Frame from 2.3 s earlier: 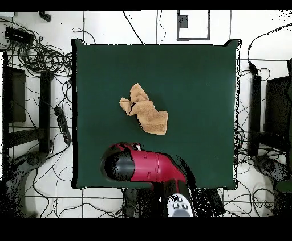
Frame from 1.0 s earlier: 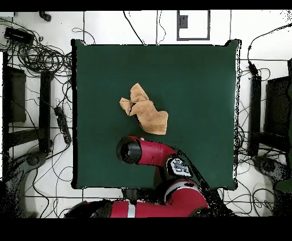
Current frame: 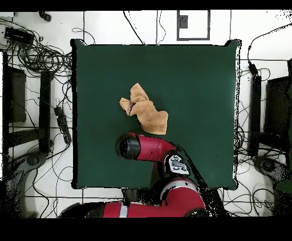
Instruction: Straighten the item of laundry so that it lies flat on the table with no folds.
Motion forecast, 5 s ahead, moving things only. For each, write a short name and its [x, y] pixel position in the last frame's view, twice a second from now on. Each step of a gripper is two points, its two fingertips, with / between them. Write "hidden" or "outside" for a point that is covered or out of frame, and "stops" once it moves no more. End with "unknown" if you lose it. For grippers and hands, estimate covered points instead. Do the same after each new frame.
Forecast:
tan towel: [146, 111] [146, 111] [146, 111] [146, 111] [146, 111] [145, 111] [145, 110] [145, 110] [140, 114] [135, 119] [132, 124]
gripper: [130, 138]/[138, 138] [126, 128]/[135, 127] [128, 124]/[137, 124] [136, 109]/[145, 109] [142, 101]/[151, 102] [144, 96]/[153, 97] [144, 93]/[153, 94] [144, 93]/[153, 94] [139, 95]/[147, 97] [121, 105]/[129, 107] [120, 108]/[128, 110]

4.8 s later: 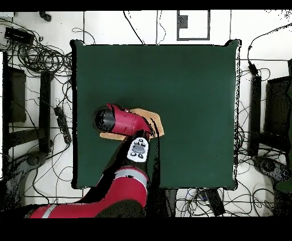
tan towel: [132, 124] [131, 124] [131, 125] [130, 126] [130, 126] [130, 126] [130, 127] [129, 130] [127, 132] [125, 134] [123, 135]
gripper: [119, 108]/[127, 110] [120, 108]/[128, 110] [117, 109]/[126, 112] [112, 110]/[121, 113] [120, 108]/[130, 112] [132, 108]/[141, 112] [132, 114]/[140, 118] [128, 117]/[136, 121] [124, 119]/[133, 122] [118, 121]/[126, 125] [117, 123]/[124, 127]

